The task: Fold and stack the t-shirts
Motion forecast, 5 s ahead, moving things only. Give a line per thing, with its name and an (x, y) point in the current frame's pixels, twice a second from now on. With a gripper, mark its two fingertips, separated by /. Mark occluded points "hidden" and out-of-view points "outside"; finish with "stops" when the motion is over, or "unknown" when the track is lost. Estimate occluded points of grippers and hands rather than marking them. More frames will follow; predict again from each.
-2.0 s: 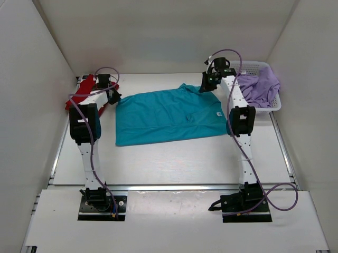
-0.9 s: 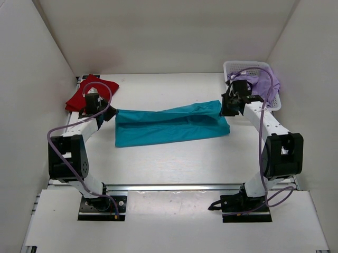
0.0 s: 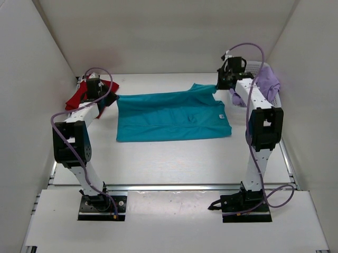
teal t-shirt: (174, 115) (174, 122) (175, 124) (175, 124) (172, 126) (171, 126) (170, 127) (171, 129) (171, 128) (168, 121) (165, 114)
robot's left gripper: (118, 97)/(118, 97) (118, 111)/(118, 111) (112, 124)/(114, 121) (132, 112)/(134, 111) (125, 130)/(125, 129) (128, 122)/(128, 121) (128, 133)/(128, 132) (125, 131)/(126, 130) (139, 134)/(140, 133) (145, 140)/(147, 140) (139, 141)/(142, 140)
robot's right gripper: (217, 87)/(219, 87) (223, 106)/(224, 106) (222, 130)/(225, 131) (208, 116)/(210, 116) (208, 134)/(209, 134) (210, 127)/(211, 127) (212, 134)/(213, 134) (211, 120)/(212, 120) (194, 114)/(196, 115) (180, 95)/(182, 95) (165, 123)/(171, 123)

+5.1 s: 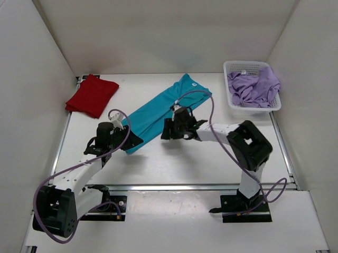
teal t-shirt: (165, 112) (165, 112) (165, 113) (174, 121) (189, 133) (186, 131) (178, 130) (174, 130) (174, 130) (170, 128) (167, 128)
robot's left gripper: (140, 141)/(142, 140) (139, 140)/(142, 139) (143, 141)/(145, 141) (141, 142)/(144, 141) (143, 156)/(149, 155) (154, 164)/(160, 165) (153, 165)/(160, 165) (161, 165)/(166, 165) (162, 162)/(167, 162) (165, 161)/(165, 161) (146, 162)/(156, 161)
robot's right gripper: (161, 136)/(169, 136) (157, 132)/(161, 133) (164, 127)/(168, 128) (188, 138)/(189, 138) (198, 119)/(207, 122) (203, 110)/(204, 110) (180, 102)/(183, 103) (198, 119)/(206, 123) (197, 145)/(205, 147) (199, 152)/(207, 154) (187, 167)/(195, 166)

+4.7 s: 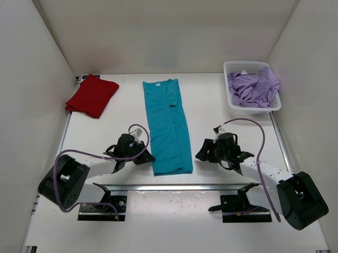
teal t-shirt: (167, 128) (167, 128) (167, 128) (168, 134) (169, 121) (169, 116) (169, 114) (169, 114) (166, 117) stops
robot's left gripper: (155, 159)/(155, 159) (148, 169)/(156, 169) (153, 173)/(155, 173) (150, 178)/(150, 178) (149, 143)/(149, 143) (151, 121)/(151, 121) (148, 113)/(151, 111) (164, 139)/(165, 139) (156, 143)/(157, 143) (154, 144)/(155, 144) (143, 141)/(147, 140)
robot's right gripper: (196, 156)/(204, 157) (188, 169)/(192, 169) (188, 170)/(190, 170) (186, 180)/(187, 180) (187, 130)/(189, 130) (186, 113)/(187, 113) (186, 114)/(190, 114) (175, 122)/(176, 122) (165, 128)/(166, 128) (168, 109)/(169, 109) (172, 134)/(173, 134)

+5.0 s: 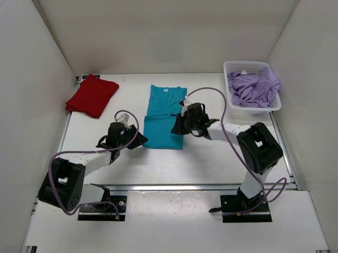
teal t-shirt: (165, 118) (166, 119) (166, 119) (168, 129) (171, 139) (175, 124) (175, 115) (175, 114) (172, 118) (171, 119) (167, 107)
robot's left gripper: (144, 141)/(148, 139) (138, 148)/(145, 145) (144, 147)/(147, 146) (146, 150)/(146, 150) (143, 158)/(143, 158) (159, 105)/(159, 105) (155, 99)/(159, 97) (163, 107)/(165, 106) (157, 135)/(160, 133) (149, 129)/(157, 124) (165, 115)/(165, 115)
robot's right gripper: (172, 131)/(173, 131) (178, 145)/(181, 145) (181, 147)/(186, 147) (182, 153)/(183, 153) (182, 165)/(184, 164) (198, 114)/(199, 114) (194, 99)/(197, 100) (184, 115)/(185, 115) (186, 129)/(187, 129) (186, 126)/(191, 126) (189, 132)/(194, 132)

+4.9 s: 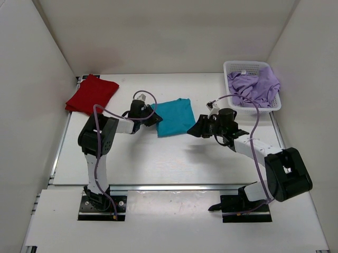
teal t-shirt: (173, 117) (153, 80) (124, 80) (91, 96) (87, 98) stops
purple t-shirt: (255, 88) (255, 88) (255, 88) (255, 88) (255, 88) (253, 88) (253, 88) (247, 81) (217, 86) (172, 119) (173, 131)
robot's left gripper: (161, 119)/(162, 119) (162, 75)/(162, 75) (80, 103)/(86, 91) (89, 108)/(94, 95) (170, 126)/(183, 125) (169, 135)/(178, 138) (168, 139)/(177, 141) (169, 139)/(173, 140) (155, 130)/(159, 129) (130, 127)/(135, 124) (129, 140)/(135, 137)
robot's right gripper: (187, 131)/(192, 131) (196, 136)/(201, 137) (192, 143)/(196, 144) (192, 147)/(193, 147) (212, 102)/(214, 103) (249, 95)/(256, 99) (243, 95)/(249, 99) (248, 90)/(249, 91) (214, 34)/(216, 33) (198, 89)/(201, 90) (183, 115)/(185, 115)

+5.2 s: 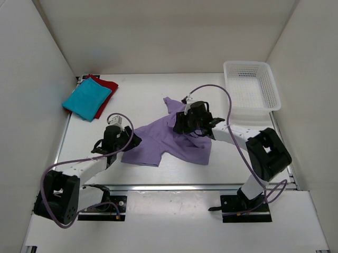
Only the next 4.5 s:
purple t-shirt: (174, 136) (174, 135) (173, 135) (177, 130) (187, 117) (198, 121) (199, 121) (195, 118) (157, 86) (160, 120)
robot's left gripper: (133, 142)/(140, 139) (117, 112)/(122, 108) (107, 95)/(113, 92) (104, 99)/(109, 95) (123, 123)/(127, 119) (159, 144)/(167, 142) (175, 138)/(181, 137) (173, 128)/(173, 128) (100, 70)/(100, 70) (117, 138)/(117, 138)
robot's right gripper: (173, 129)/(180, 128) (138, 155)/(145, 147) (128, 158)/(135, 148) (142, 155)/(144, 153) (175, 90)/(177, 89) (216, 85)/(217, 85) (214, 87)/(215, 87) (210, 83)/(212, 83) (211, 59)/(213, 58) (214, 151)/(216, 152)

